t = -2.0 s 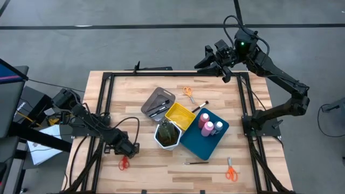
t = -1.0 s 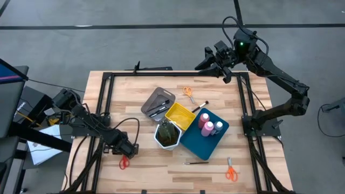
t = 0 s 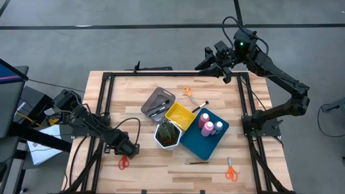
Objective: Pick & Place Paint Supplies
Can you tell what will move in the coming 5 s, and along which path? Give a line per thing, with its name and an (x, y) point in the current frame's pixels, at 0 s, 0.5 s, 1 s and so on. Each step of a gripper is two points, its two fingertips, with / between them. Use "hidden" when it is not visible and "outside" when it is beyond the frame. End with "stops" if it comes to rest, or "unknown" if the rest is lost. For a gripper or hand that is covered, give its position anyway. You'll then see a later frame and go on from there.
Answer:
red-handled scissors: (124, 160) (124, 160) (125, 156) (128, 150) (132, 141) (136, 132) (140, 122) (145, 110) (154, 96) (168, 91) (176, 93)
robot's left gripper: (124, 155)/(125, 155) (124, 154)/(125, 154) (127, 153)/(128, 153) (130, 146)/(130, 146) (137, 138)/(138, 138) (139, 128)/(140, 128) (139, 117)/(139, 117) (145, 105)/(145, 105) (153, 90)/(154, 90) (170, 87)/(170, 87) (179, 89)/(179, 89)
robot's right gripper: (197, 74)/(195, 70) (197, 74)/(195, 70) (197, 74)/(195, 70) (198, 74)/(195, 70) (197, 74)/(195, 70) (198, 74)/(195, 70) (197, 74)/(195, 71) (197, 73)/(194, 69) (196, 70)/(194, 67) (194, 68)/(193, 65) (194, 67)/(192, 64)

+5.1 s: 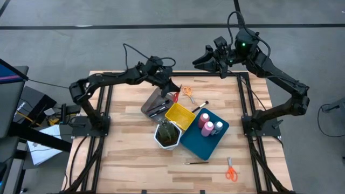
red-handled scissors: (177, 94) (180, 101) (182, 108) (182, 114) (182, 115) (182, 116) (181, 117) (178, 119) stops
robot's left gripper: (179, 90)/(179, 91) (182, 98)/(182, 99) (185, 106)/(185, 106) (184, 113)/(184, 113) (184, 114)/(184, 114) (184, 114)/(184, 115) (184, 113)/(183, 115) (184, 108)/(183, 110) (175, 81)/(175, 84) (151, 59)/(152, 62) (147, 62)/(148, 65)
robot's right gripper: (194, 66)/(192, 63) (194, 66)/(192, 63) (194, 67)/(192, 64) (194, 67)/(192, 64) (194, 67)/(192, 64) (194, 67)/(192, 64) (194, 67)/(192, 64) (194, 67)/(192, 64) (194, 78)/(193, 75) (200, 96)/(201, 94) (215, 116)/(218, 114)

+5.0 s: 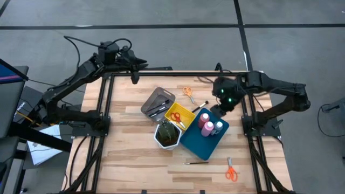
large orange-handled scissors: (231, 171) (231, 171) (231, 171) (231, 171) hidden hidden hidden (231, 171) (230, 171) (230, 168) (229, 160)
robot's left gripper: (147, 62)/(148, 65) (145, 61)/(147, 64) (145, 60)/(146, 62) (147, 59)/(149, 62) (156, 63)/(157, 65) (159, 70)/(160, 72) (160, 72)/(161, 74) (160, 73)/(161, 75) (160, 74)/(161, 76) stops
robot's right gripper: (215, 116)/(218, 114) (225, 135)/(230, 133) (228, 156)/(233, 156) (230, 169)/(234, 167) (234, 167)/(238, 165) (232, 172)/(236, 170) (236, 173)/(240, 170) (232, 180)/(236, 178) (234, 177)/(234, 177) (232, 172)/(232, 172) (234, 163)/(234, 163)

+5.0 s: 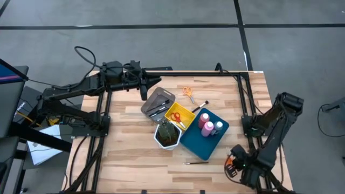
large orange-handled scissors: (229, 160) (225, 153) (219, 126) (210, 101) (199, 83) (191, 90) (185, 96) (181, 100) (181, 99) (180, 99) (180, 103)
robot's left gripper: (160, 76)/(161, 79) (159, 75)/(160, 77) (157, 70)/(158, 72) (147, 56)/(148, 59) (140, 51)/(142, 54) stops
robot's right gripper: (234, 163)/(234, 163) (229, 157)/(229, 157) (223, 131)/(223, 131) (217, 93)/(217, 93) (202, 85)/(202, 85) (194, 91)/(194, 91) (186, 99)/(186, 99) (185, 101)/(185, 101) (184, 101)/(184, 101) (185, 101)/(185, 101) (184, 106)/(184, 106)

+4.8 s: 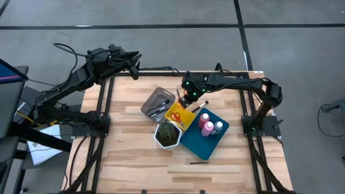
large orange-handled scissors: (180, 100) (180, 106) (179, 108) (180, 111) (181, 112) (182, 113) (182, 113) (182, 113) (182, 118) stops
robot's right gripper: (184, 103)/(184, 103) (184, 108)/(184, 108) (184, 111)/(184, 111) (187, 114)/(187, 114) (186, 114)/(186, 114) (187, 113)/(187, 113) (187, 113)/(187, 113) (187, 114)/(187, 114) (186, 114)/(186, 114) (183, 111)/(183, 111) (184, 104)/(184, 104)

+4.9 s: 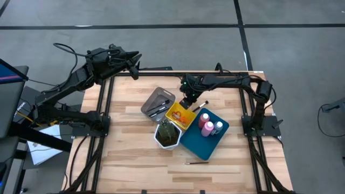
robot's left gripper: (139, 52)/(141, 54) (138, 52)/(141, 54) (138, 51)/(140, 53) (138, 55)/(140, 57) (132, 52)/(134, 53) stops
robot's right gripper: (184, 106)/(184, 105) (186, 96)/(187, 96) (197, 95)/(198, 95) (198, 95)/(199, 96) (205, 78)/(208, 79) (205, 89)/(211, 91) (204, 100)/(209, 103) stops

